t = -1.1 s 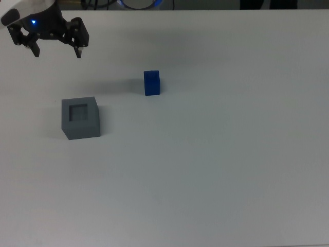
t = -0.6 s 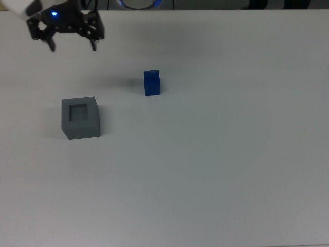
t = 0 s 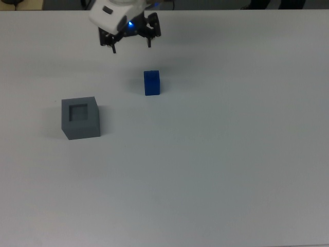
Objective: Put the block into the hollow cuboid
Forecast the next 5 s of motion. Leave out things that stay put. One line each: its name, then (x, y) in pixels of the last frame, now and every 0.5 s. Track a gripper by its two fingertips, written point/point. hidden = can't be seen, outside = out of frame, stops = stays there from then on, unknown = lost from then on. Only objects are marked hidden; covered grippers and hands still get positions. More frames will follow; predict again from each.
blue block with knob: (152, 83) (152, 83) (151, 84) (145, 87) (116, 91) (76, 96) (72, 103) (77, 105) (84, 107) (88, 107) (88, 107)
gripper: (116, 51)/(148, 45) (133, 62)/(162, 55) (135, 81)/(162, 75) (143, 85)/(157, 81) (106, 88)/(125, 86) (64, 93)/(83, 91) (62, 100)/(81, 98) (62, 102)/(88, 99) (60, 96)/(95, 91) (60, 63)/(97, 57) (49, 60)/(87, 55)

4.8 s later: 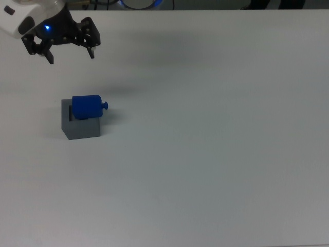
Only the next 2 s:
gripper: (55, 61)/(92, 56) (47, 57)/(85, 52) (35, 52)/(73, 49) (24, 48)/(62, 47) (23, 48)/(61, 47)

